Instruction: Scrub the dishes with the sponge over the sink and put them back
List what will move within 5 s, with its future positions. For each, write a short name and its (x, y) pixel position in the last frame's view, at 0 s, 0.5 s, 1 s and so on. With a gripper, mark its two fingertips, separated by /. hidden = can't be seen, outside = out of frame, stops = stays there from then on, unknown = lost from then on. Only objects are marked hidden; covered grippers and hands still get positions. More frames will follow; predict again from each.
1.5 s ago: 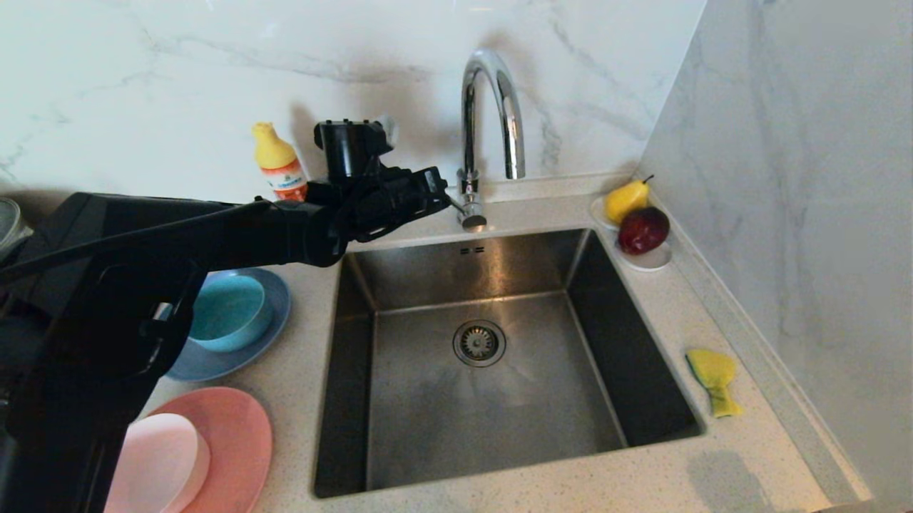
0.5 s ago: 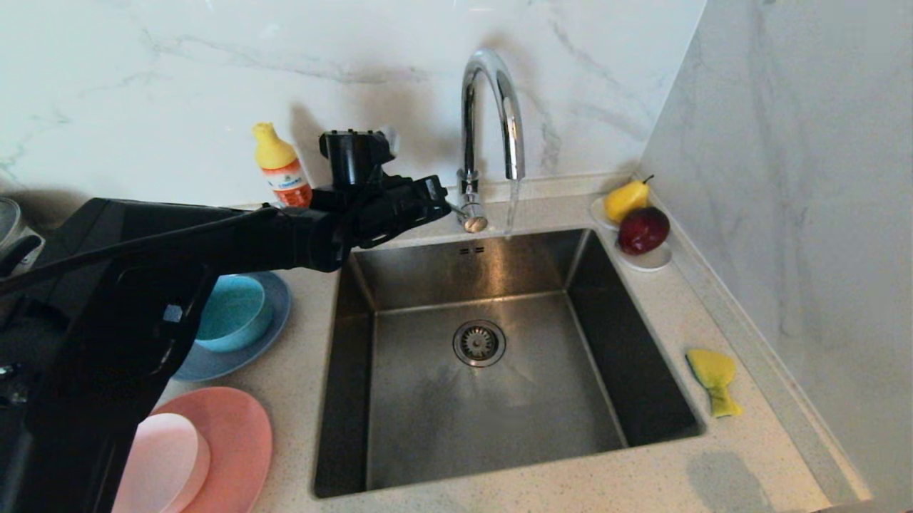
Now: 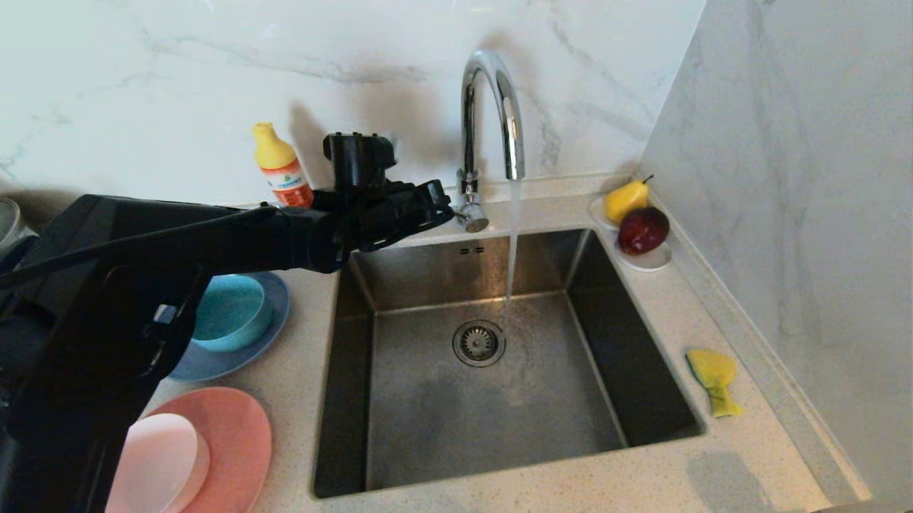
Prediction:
robot's left gripper: (442, 200)/(443, 200) (438, 210)/(439, 210) (397, 145)/(397, 144) (276, 52)/(276, 52) outside outside outside outside stops

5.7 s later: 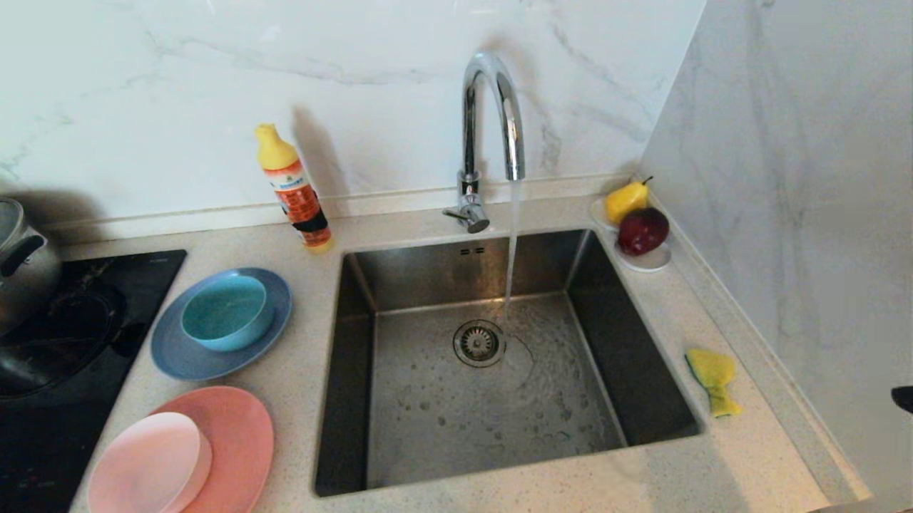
robot's right gripper: (900, 393)/(902, 392) (783, 385)/(794, 380) (725, 407)/(778, 397) (710, 419)/(776, 408) (701, 414)/(771, 410) (691, 398)/(761, 395) (693, 389)/(751, 386) (721, 390)/(724, 390) (726, 390)/(727, 390) (720, 382)/(721, 382) (721, 392)/(722, 392)

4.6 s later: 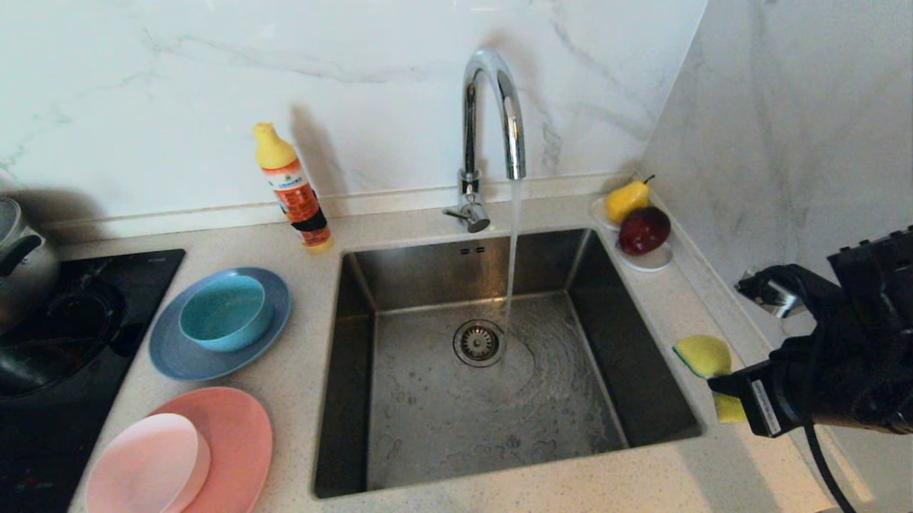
yellow and green sponge: (713, 375) (721, 389) (731, 411) (724, 416) (715, 412) (706, 409) (704, 411) (699, 408) (692, 408) (686, 409) (677, 403)
robot's left gripper: outside outside outside outside outside (82, 321)/(118, 313) (101, 366)/(163, 333) (121, 376)/(187, 336) (141, 378)/(208, 338) (140, 354)/(207, 314) (153, 332)/(218, 303)
robot's right gripper: (717, 382)/(718, 382) (721, 394)/(722, 393) (730, 415)/(732, 414) (723, 420)/(725, 419) (714, 415)/(715, 414) (705, 414)/(707, 413) (703, 416)/(704, 415) (695, 411)/(697, 410) (687, 409)/(688, 409) (685, 413)/(686, 412) (675, 403)/(676, 403)

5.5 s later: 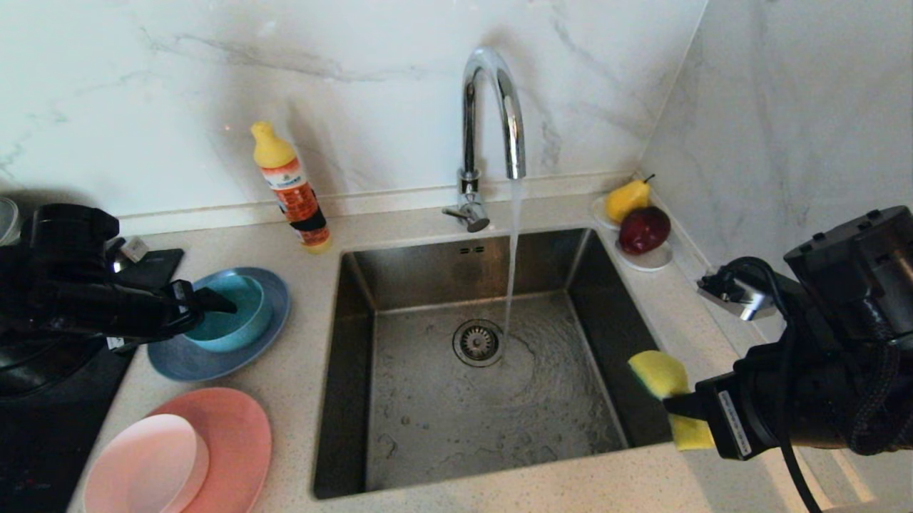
yellow and green sponge: (672, 398) (672, 397) (670, 395) (667, 395) (665, 392) (662, 391) (665, 391) (669, 389) (679, 381) (701, 374) (717, 372)
teal bowl: (225, 313) (225, 314) (221, 315) (217, 316) (202, 317) (187, 313) (161, 241) (194, 203) (340, 237) (448, 273) (489, 288)
robot's left gripper: (168, 336)/(230, 308) (167, 341)/(229, 314) (156, 344)/(220, 318) (159, 338)/(204, 319) (165, 335)/(166, 335) (158, 326)/(159, 326) (116, 272)/(117, 271) (157, 206)/(158, 205) (311, 242)/(312, 241) (421, 280)/(422, 280) (456, 289)/(457, 289)
robot's right gripper: (673, 402)/(674, 402) (671, 402)/(672, 401) (670, 399)/(671, 399) (668, 400)/(669, 399) (662, 395)/(663, 395) (663, 395)/(664, 395) (666, 397)/(667, 397) (668, 395)/(669, 395) (677, 385)/(678, 385) (700, 379)/(702, 378) (718, 376)/(719, 375)

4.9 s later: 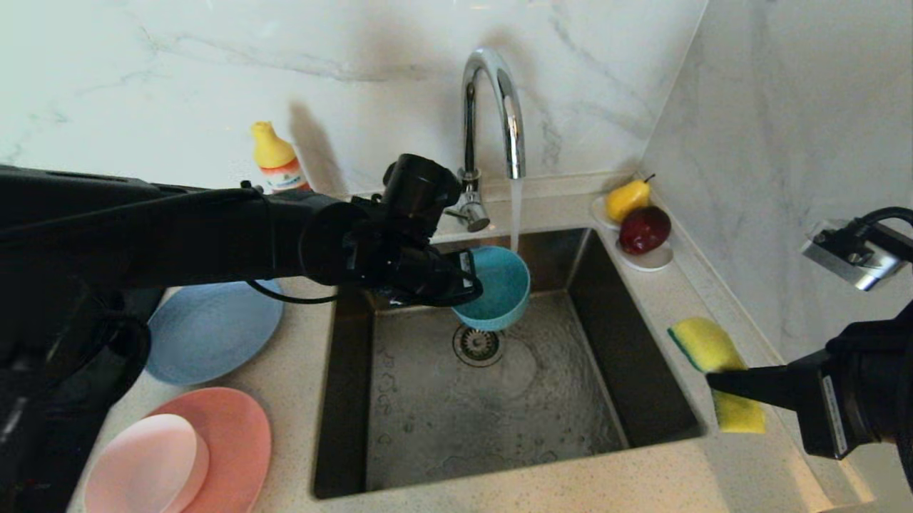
yellow and green sponge: (718, 372) (716, 371) (715, 371) (717, 373) (710, 384) (699, 390) (690, 391) (680, 393) (669, 394) (659, 397) (651, 413)
teal bowl: (488, 288) (492, 290) (496, 293) (495, 293) (457, 264) (425, 223) (408, 184) (393, 162) (381, 148) (374, 143) (378, 219)
robot's left gripper: (451, 288)/(452, 288) (463, 293)/(464, 293) (465, 294)/(466, 294) (464, 294)/(466, 294) (418, 262)/(419, 262) (372, 216)/(373, 215) (365, 165)/(366, 165) (355, 152)/(356, 152) (338, 140)/(339, 140) (330, 128)/(331, 128) (343, 211)/(345, 211)
robot's right gripper: (716, 377)/(717, 376) (718, 374)/(720, 373) (712, 377)/(713, 377) (715, 377)/(716, 376) (706, 389)/(707, 389) (697, 399)/(698, 398) (690, 400)/(691, 400) (674, 393)/(675, 392) (668, 399)/(670, 399) (657, 400)/(658, 399) (653, 420)/(654, 419)

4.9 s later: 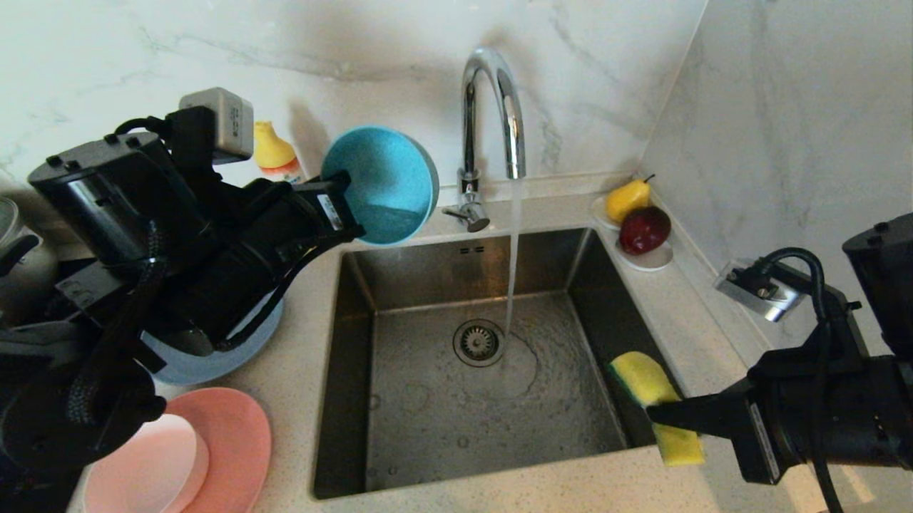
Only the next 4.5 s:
yellow and green sponge: (658, 406) (631, 432) (556, 449) (480, 441) (458, 420) (456, 387) (455, 368) (462, 354) (476, 344) (488, 348)
teal bowl: (379, 185) (373, 312) (392, 338) (415, 328) (426, 330) (430, 337) (439, 344) (445, 352) stops
robot's left gripper: (339, 176)/(340, 176) (339, 298)/(340, 299) (357, 314)/(358, 314) (374, 299)/(375, 299) (382, 300)/(383, 300) (391, 306)/(392, 306) (395, 311)/(397, 311) (404, 319)/(406, 319) stops
robot's right gripper: (656, 409)/(657, 409) (627, 433)/(628, 432) (546, 454)/(548, 453) (472, 441)/(474, 440) (454, 420)/(455, 420) (454, 389)/(455, 389) (456, 366)/(458, 366) (456, 355)/(457, 356) (471, 336)/(472, 336) (487, 353)/(489, 354)

